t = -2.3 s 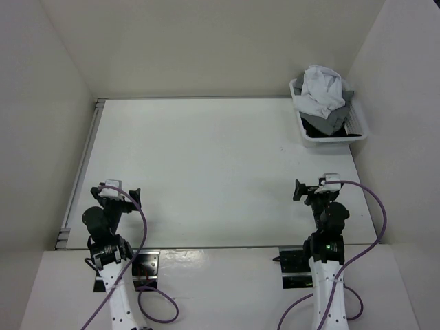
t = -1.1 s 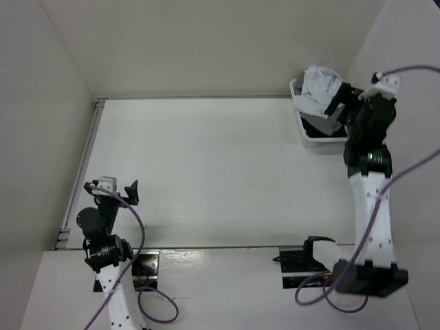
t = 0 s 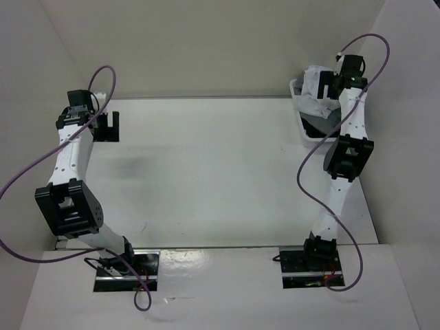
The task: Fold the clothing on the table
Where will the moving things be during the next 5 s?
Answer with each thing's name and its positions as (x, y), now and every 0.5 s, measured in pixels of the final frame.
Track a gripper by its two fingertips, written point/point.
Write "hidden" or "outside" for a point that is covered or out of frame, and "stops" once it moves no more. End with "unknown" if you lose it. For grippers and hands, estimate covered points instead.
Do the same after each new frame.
white skirt: (320, 92) (320, 92) (322, 88) (292, 92) (219, 125) (208, 146) stops
robot's left gripper: (91, 139)/(115, 139) (79, 125)/(104, 127) (54, 73)/(84, 76) (54, 55)/(86, 57) (71, 79)/(99, 81) (121, 168)/(142, 172) (117, 135)/(139, 135) (132, 139)/(151, 140) (143, 140)/(161, 142) (145, 140)/(162, 141) (159, 125)/(175, 127)
robot's right gripper: (321, 96)/(342, 97) (309, 100)/(327, 100) (321, 101)/(321, 101) (317, 50)/(317, 50) (249, 110)/(266, 101) (240, 151)/(256, 141) (224, 127)/(232, 122) (220, 132)/(227, 128) (217, 135)/(225, 131) (223, 133)/(223, 133) (227, 134)/(227, 134)

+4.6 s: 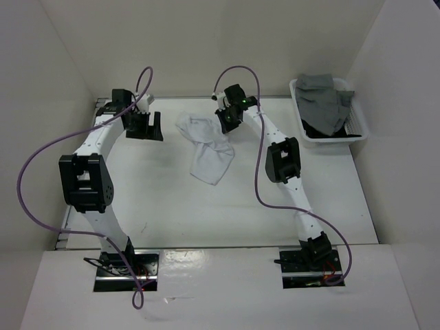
white skirt: (208, 146) (208, 147) (208, 149) (209, 150) (211, 151) (212, 153) (214, 156) (215, 158) (217, 159) (216, 159) (210, 140)
robot's left gripper: (145, 138)/(163, 139) (161, 123)/(177, 126) (176, 116)/(188, 121) (182, 110)/(187, 113) (181, 118)/(189, 123) (186, 123)/(186, 123) (184, 133)/(184, 133) (182, 136)/(182, 136) (181, 140)/(181, 140) (182, 142)/(182, 142) (177, 112)/(177, 112)
robot's right gripper: (223, 133)/(223, 133) (228, 135)/(228, 135) (229, 150)/(235, 146) (234, 149)/(240, 144) (236, 150)/(242, 145) (234, 152)/(240, 146) (227, 141)/(237, 133) (225, 138)/(235, 132) (228, 137)/(236, 133) (228, 138)/(228, 138) (234, 116)/(234, 116)

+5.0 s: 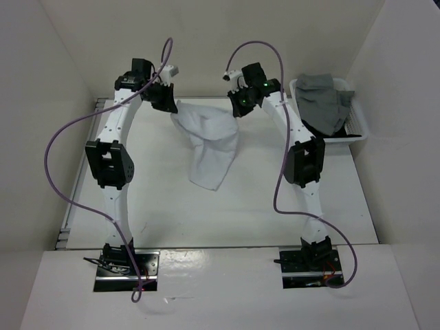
white skirt: (210, 140) (203, 114) (203, 142) (206, 168) (206, 171) (206, 171) (209, 168) (214, 162) (219, 156) (223, 152) (223, 152)
robot's left gripper: (177, 112)/(177, 112) (166, 80)/(166, 80) (156, 119)/(156, 119) (166, 132)/(173, 135) (153, 127)/(171, 129) (165, 142)/(182, 145) (171, 145)/(188, 148) (173, 146)/(190, 149) (167, 145)/(185, 148) (171, 146)/(190, 149) (202, 151)/(218, 157)
robot's right gripper: (234, 116)/(234, 116) (244, 84)/(244, 84) (252, 104)/(252, 104) (232, 123)/(233, 122) (237, 109)/(247, 104) (216, 135)/(224, 130) (215, 137)/(222, 133) (214, 142)/(221, 137) (223, 132)/(232, 127) (237, 127)/(248, 122) (234, 122)/(246, 117)

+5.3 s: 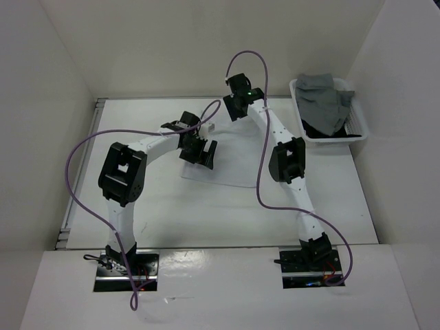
white skirt: (223, 152) (223, 152) (212, 164) stops
robot's left gripper: (196, 163)/(213, 168) (196, 165)/(212, 170) (182, 179)/(199, 186) (180, 182)/(196, 190) stops
robot's right gripper: (236, 118)/(249, 113) (238, 127)/(250, 121) (235, 124)/(247, 118) (212, 130)/(221, 124) (207, 141)/(215, 135) (209, 139)/(218, 133) (214, 135)/(222, 131) (215, 132)/(222, 128) (217, 131)/(222, 129) (212, 137)/(218, 134) (206, 140)/(211, 138)

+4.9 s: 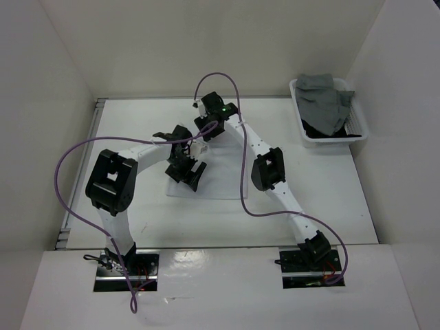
robot's left gripper: (181, 182)/(196, 190) (181, 182)/(196, 190) (181, 182)/(196, 190) (181, 182)/(196, 190) (181, 181)/(196, 189) (167, 142)/(183, 144) (172, 136)/(186, 137) (178, 130)/(191, 132) (181, 130)/(193, 133) (186, 126)/(196, 129) (192, 129)/(193, 129)
robot's right gripper: (204, 141)/(212, 137) (210, 139)/(210, 139) (216, 129)/(216, 129) (232, 119)/(247, 114) (231, 122)/(246, 117) (238, 132)/(252, 126) (242, 136)/(256, 130) (245, 135)/(260, 128) stops

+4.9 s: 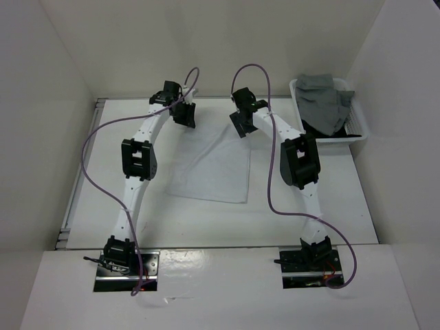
white skirt: (211, 164) (212, 170) (215, 179) (218, 182) (216, 184) (215, 184) (215, 185) (219, 182) (224, 179) stops
robot's left gripper: (191, 126)/(195, 127) (188, 135)/(188, 135) (182, 151)/(182, 151) (183, 153)/(183, 153) (183, 152)/(183, 152) (183, 152)/(183, 152) (176, 152)/(177, 152) (164, 144)/(174, 145) (179, 148)/(189, 150) (184, 149)/(194, 151) (185, 150)/(194, 152)
robot's right gripper: (247, 134)/(261, 127) (246, 134)/(261, 127) (233, 131)/(246, 126) (233, 138)/(246, 133) (233, 140)/(244, 136) (235, 141)/(236, 141) (239, 140)/(239, 140) (250, 135)/(251, 135) (249, 135)/(261, 132) (249, 138)/(261, 133) (249, 139)/(261, 135)

